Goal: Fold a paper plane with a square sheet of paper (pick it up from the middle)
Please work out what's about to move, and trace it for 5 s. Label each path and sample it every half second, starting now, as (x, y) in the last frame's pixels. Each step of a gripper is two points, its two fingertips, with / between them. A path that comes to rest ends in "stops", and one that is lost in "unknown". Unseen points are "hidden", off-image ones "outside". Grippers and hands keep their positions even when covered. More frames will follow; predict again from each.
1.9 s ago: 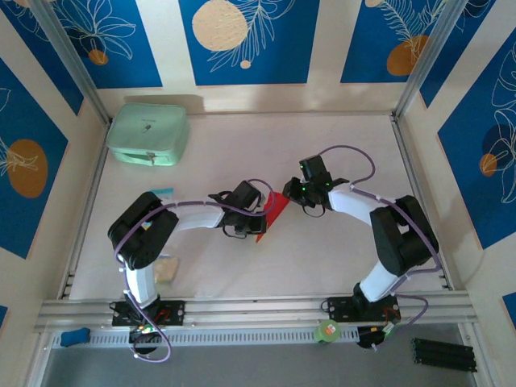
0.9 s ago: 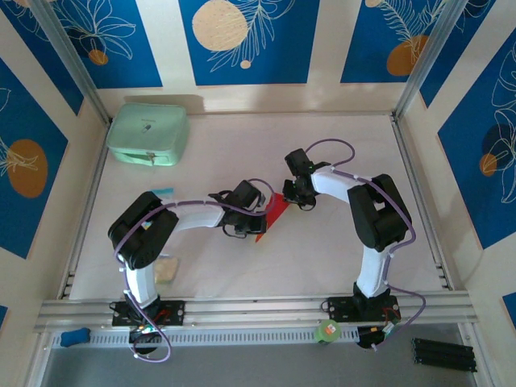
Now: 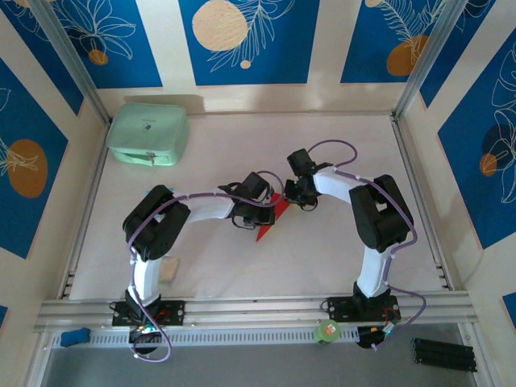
red paper plane: (272, 211) (272, 211) (271, 211) (277, 209) (276, 210) (276, 211) (276, 211) (275, 210) (267, 206) (250, 201) (248, 204)
robot's left gripper: (272, 222)/(272, 222) (271, 223)/(272, 223) (271, 223)/(272, 223) (272, 222)/(272, 222) (271, 223)/(272, 223) (232, 192)/(246, 188) (204, 200)/(229, 196) (203, 201)/(228, 198) (202, 202)/(226, 195) (198, 199)/(218, 189) (211, 203)/(227, 191)
robot's right gripper: (291, 201)/(295, 201) (283, 195)/(286, 196) (278, 207)/(279, 207) (298, 197)/(298, 197) (310, 184)/(312, 185) (291, 192)/(302, 197) (270, 206)/(286, 211) (280, 212)/(289, 215) (283, 212)/(283, 212) (250, 192)/(250, 192) (259, 203)/(259, 203)

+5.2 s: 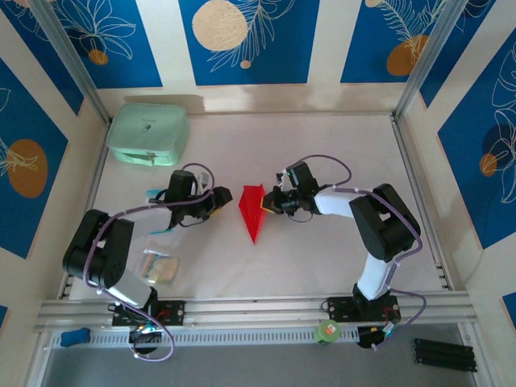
robot's left gripper: (222, 208)/(233, 199) (239, 213)/(244, 209) (246, 209)/(247, 209) (240, 204)/(240, 204) (235, 212)/(237, 210) (234, 215)/(241, 212) (244, 221)/(249, 219) (247, 221)/(253, 219) (254, 223)/(261, 221) (254, 225)/(263, 225) (252, 225)/(261, 226)

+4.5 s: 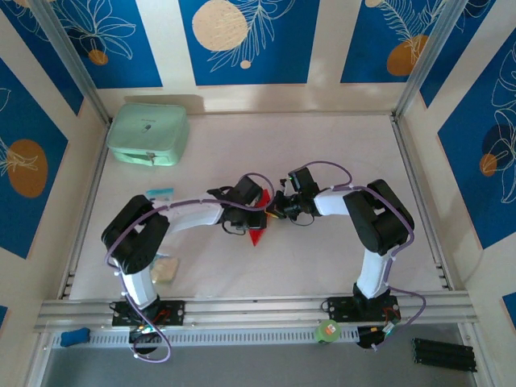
red paper plane: (256, 211) (257, 211) (257, 211) (257, 209) (255, 183) (251, 162) stops
robot's left gripper: (254, 225)/(263, 225) (252, 225)/(261, 226) (252, 224)/(257, 224) (253, 222)/(254, 222) (249, 184)/(250, 184) (246, 170)/(247, 170) (245, 172)/(250, 172) (245, 173)/(251, 173) (244, 173)/(253, 173) (244, 172)/(255, 173) (241, 163)/(257, 162)
robot's right gripper: (266, 211)/(266, 211) (266, 211)/(266, 211) (266, 211)/(266, 211) (269, 205)/(275, 208) (290, 192)/(303, 198) (294, 197)/(308, 204) (294, 199)/(308, 205) (294, 199)/(308, 205) (294, 199)/(308, 205) (294, 200)/(308, 206) (297, 196)/(312, 202)

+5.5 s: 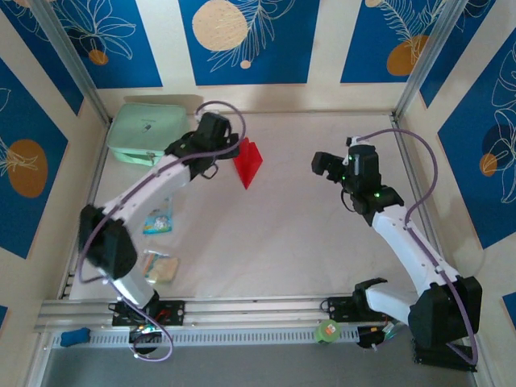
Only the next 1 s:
robot's left gripper: (200, 144)/(230, 142) (135, 189)/(164, 182) (144, 187)/(173, 186)
robot's right gripper: (321, 157)/(349, 165) (347, 181)/(374, 189) (338, 178)/(365, 181)

